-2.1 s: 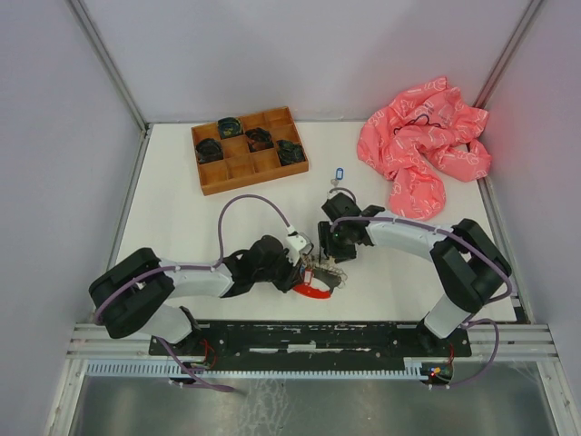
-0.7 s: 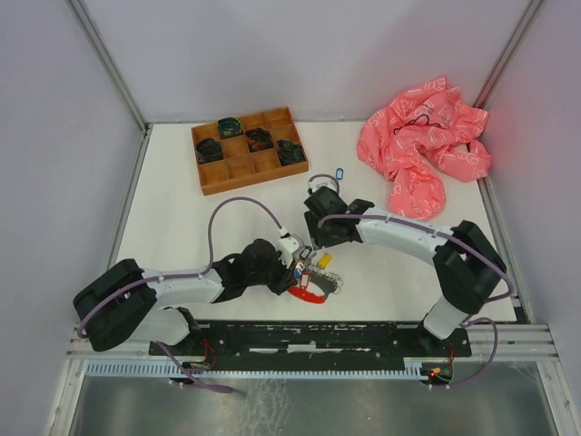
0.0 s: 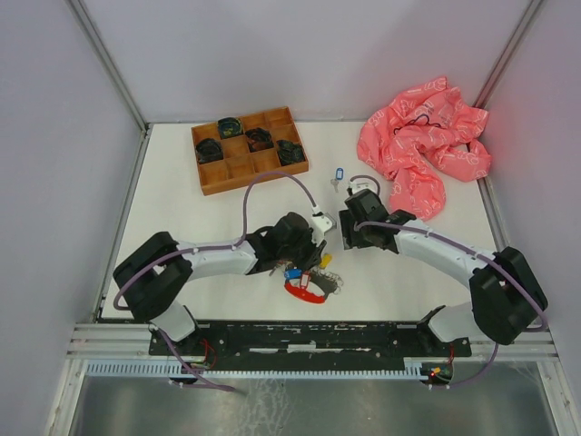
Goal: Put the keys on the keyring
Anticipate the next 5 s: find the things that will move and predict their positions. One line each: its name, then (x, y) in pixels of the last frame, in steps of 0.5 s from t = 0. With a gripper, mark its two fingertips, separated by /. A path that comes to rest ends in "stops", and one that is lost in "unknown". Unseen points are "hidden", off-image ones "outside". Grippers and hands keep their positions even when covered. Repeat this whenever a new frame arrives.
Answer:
red-handled keyring with tagged keys: (310, 281) (310, 281) (310, 281) (310, 280) (307, 279) (299, 277) (295, 272) (291, 274) (287, 278) stops
robot's left gripper: (318, 258)/(321, 261) (320, 263)/(322, 266) (318, 263)/(320, 265) (318, 262)/(320, 264) (314, 260)/(314, 260) (304, 255)/(304, 255) (301, 246)/(301, 246) (298, 259)/(298, 259) stops
robot's right gripper: (346, 242)/(366, 238) (352, 242)/(371, 240) (350, 242)/(369, 241) (348, 242)/(366, 240) (344, 244)/(363, 241) (328, 241)/(344, 238) (315, 242)/(326, 235) (308, 257)/(314, 242) (296, 274)/(299, 255) (294, 265)/(296, 257) (294, 263)/(295, 256)

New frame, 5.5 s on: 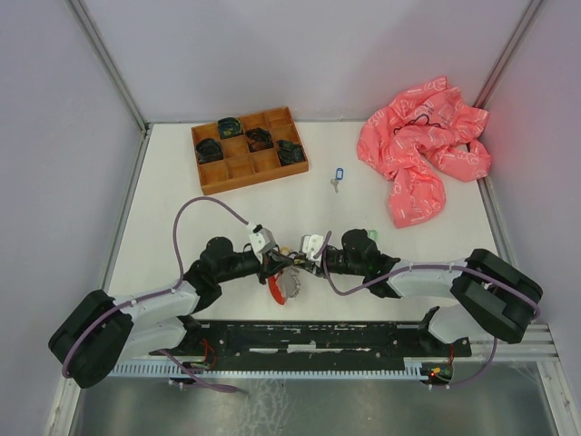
red-handled keyring with tagged keys: (284, 281) (286, 278) (289, 279) (292, 280) (292, 281) (293, 278) (294, 275) (295, 270) stops
robot's left gripper: (294, 261)/(294, 261) (294, 258)/(294, 259) (287, 257)/(290, 262) (294, 260)/(296, 266) (298, 266)/(298, 266) (301, 263)/(301, 263) (298, 258)/(298, 258) (297, 254)/(297, 254) (295, 249)/(296, 249) (287, 247)/(292, 252) (294, 255)/(298, 262)
robot's right gripper: (292, 265)/(293, 259) (294, 262)/(294, 262) (298, 259)/(298, 259) (299, 261)/(299, 261) (300, 263)/(300, 263) (305, 260)/(305, 260) (305, 261)/(305, 261) (301, 262)/(301, 262) (299, 259)/(299, 259) (304, 259)/(304, 259) (306, 261)/(306, 261)

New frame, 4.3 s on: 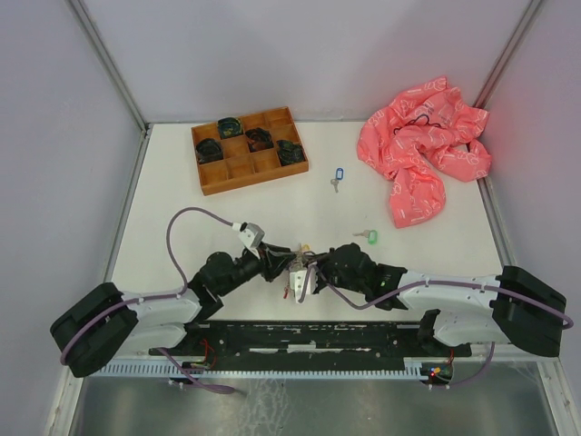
red-handled keyring with tagged keys: (297, 271) (298, 270) (298, 270) (299, 270) (300, 271) (304, 271) (306, 270) (304, 268) (299, 254) (303, 248) (302, 257)
robot's left gripper: (290, 249)/(294, 253) (291, 254)/(295, 260) (297, 262)/(300, 271) (304, 259)/(304, 270) (309, 264)/(308, 271) (309, 265)/(309, 265) (305, 260)/(305, 260) (302, 256)/(302, 256) (295, 245)/(295, 245) (316, 238)/(316, 238) (301, 234)/(306, 240)
robot's right gripper: (301, 258)/(301, 258) (305, 261)/(305, 261) (306, 260)/(306, 260) (308, 262)/(308, 262) (308, 263)/(308, 263) (314, 260)/(314, 260) (314, 261)/(314, 261) (309, 260)/(309, 260) (313, 264)/(316, 251) (340, 239)/(368, 224) (360, 228)/(392, 224)

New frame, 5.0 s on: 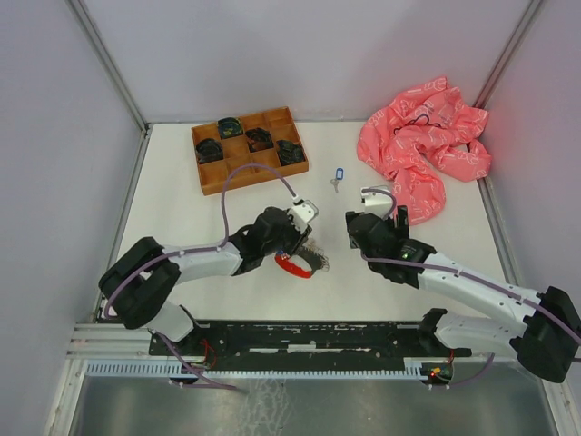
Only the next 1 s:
robot's left gripper: (299, 230)/(306, 237) (243, 216)/(271, 221) (200, 204)/(232, 205)
robot's right gripper: (361, 228)/(393, 224) (364, 226)/(397, 222) (374, 213)/(410, 211)

